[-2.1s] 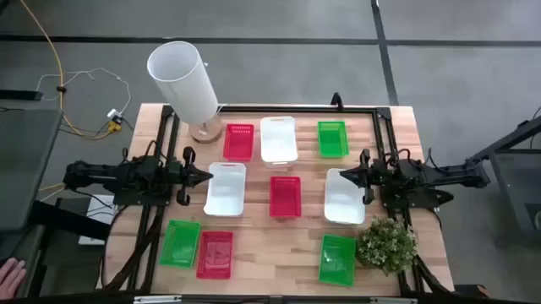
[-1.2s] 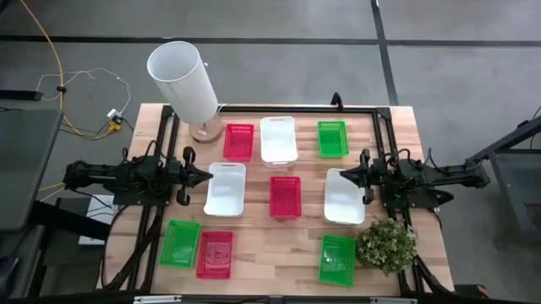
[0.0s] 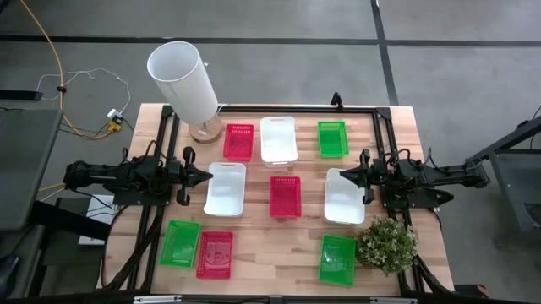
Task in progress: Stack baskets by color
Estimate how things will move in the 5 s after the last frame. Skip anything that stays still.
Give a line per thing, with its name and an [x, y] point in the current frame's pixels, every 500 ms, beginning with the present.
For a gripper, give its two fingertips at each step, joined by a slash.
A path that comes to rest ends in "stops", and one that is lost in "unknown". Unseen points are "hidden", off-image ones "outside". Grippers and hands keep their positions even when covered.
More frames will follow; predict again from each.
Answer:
robot's right gripper: [340, 174]/[340, 174] [340, 174]/[340, 174] [340, 174]/[340, 174] [340, 174]/[340, 174] [340, 174]/[340, 174] [340, 174]/[340, 174] [342, 170]/[342, 170] [343, 165]/[343, 165] [349, 144]/[350, 141] [344, 129]/[356, 123] [343, 130]/[355, 126]

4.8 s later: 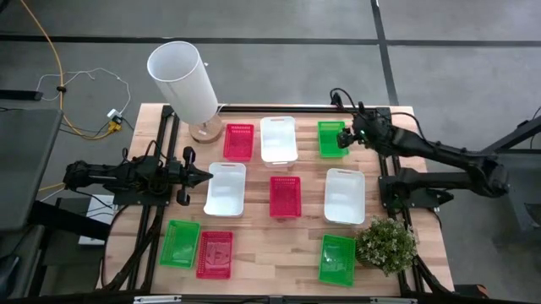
green plastic basket: [333, 139] [333, 139] [333, 139] [333, 139] [334, 139] [325, 150] [314, 172] [308, 190] [308, 194] [316, 220] [332, 261]
robot's right gripper: [342, 129]/[354, 125] [342, 135]/[354, 131] [340, 135]/[352, 132] [342, 135]/[347, 134] [343, 133]/[343, 133] [337, 132]/[337, 132] [320, 158]/[320, 158] [312, 173]/[312, 173] [312, 174]/[312, 174] [320, 204]/[320, 204] [337, 244]/[337, 244]

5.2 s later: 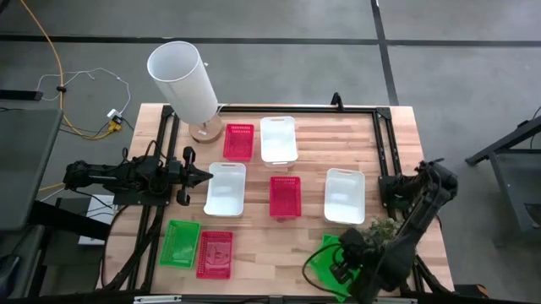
green plastic basket: [337, 272] [342, 267] [336, 256] [329, 253] stops
green plastic basket: [337, 260] [337, 260] [336, 259] [330, 254] stops
robot's right gripper: [346, 250]/[346, 250] [358, 247]/[358, 247] [349, 241]/[349, 241] [341, 238]/[341, 238] [338, 239]/[340, 238] [334, 240]/[345, 233] [328, 240]/[339, 232] [335, 239]/[336, 238] [339, 237]/[339, 237] [323, 228]/[323, 228] [313, 206]/[313, 206]

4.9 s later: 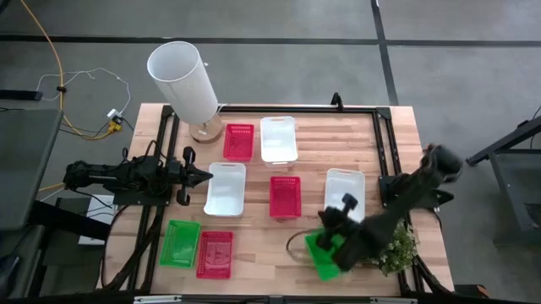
green plastic basket: [180, 243] [180, 243] [180, 243] [180, 243] [180, 243] [180, 243] [180, 243] [180, 243] [180, 243] [178, 242] [172, 231]
robot's left gripper: [213, 176]/[213, 176] [213, 176]/[213, 176] [213, 176]/[213, 176] [211, 176]/[211, 176] [208, 175]/[208, 175] [206, 177]/[200, 189] [218, 197]/[215, 210] [187, 213]/[185, 226] [188, 216]/[185, 229] [185, 222]/[184, 223] [174, 206]/[174, 206]
robot's right gripper: [318, 212]/[318, 212] [298, 194]/[298, 194] [294, 181]/[294, 181] stops

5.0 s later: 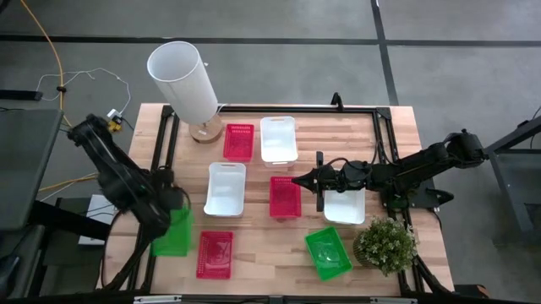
green plastic basket: [172, 231] [197, 223] [222, 214] [233, 201] [234, 199] [261, 220] [303, 253] [325, 253] [323, 256] [321, 259] [321, 262]
robot's left gripper: [174, 206]/[174, 206] [211, 181]/[211, 181] [230, 190]/[230, 190] [230, 181]/[230, 181] [231, 179]/[231, 179] [256, 201]/[256, 201] [300, 229]/[300, 229] [319, 230]/[319, 230] [310, 228]/[310, 228] [312, 235]/[312, 235] [313, 240]/[313, 240]
robot's right gripper: [292, 181]/[292, 181] [292, 181]/[292, 181] [292, 182]/[292, 182] [292, 183]/[292, 183] [292, 183]/[292, 183] [296, 159]/[296, 159] [311, 148]/[311, 148] [310, 153]/[310, 153] stops

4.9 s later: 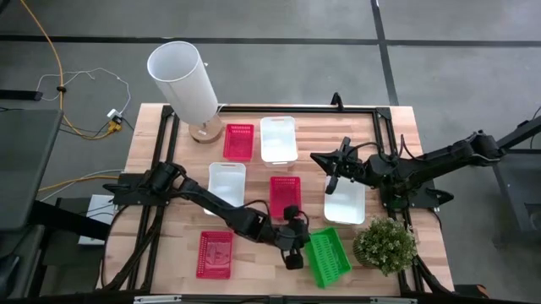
green plastic basket: [322, 260] [318, 269] [319, 266] [324, 261] [329, 255] stops
robot's left gripper: [315, 240]/[315, 240] [312, 245]/[312, 245] [313, 242]/[313, 244] [314, 235]/[314, 241] [300, 225]/[300, 230] [239, 207]/[239, 207] [211, 193]/[211, 193] [208, 191]/[208, 191] stops
robot's right gripper: [311, 155]/[311, 155] [310, 155]/[310, 155] [310, 155]/[310, 155] [310, 155]/[310, 155] [310, 156]/[310, 156] [308, 165]/[308, 165] [307, 175]/[307, 175] [307, 178]/[307, 178] [305, 207]/[305, 207] [325, 268]/[325, 268] [338, 283]/[338, 283]

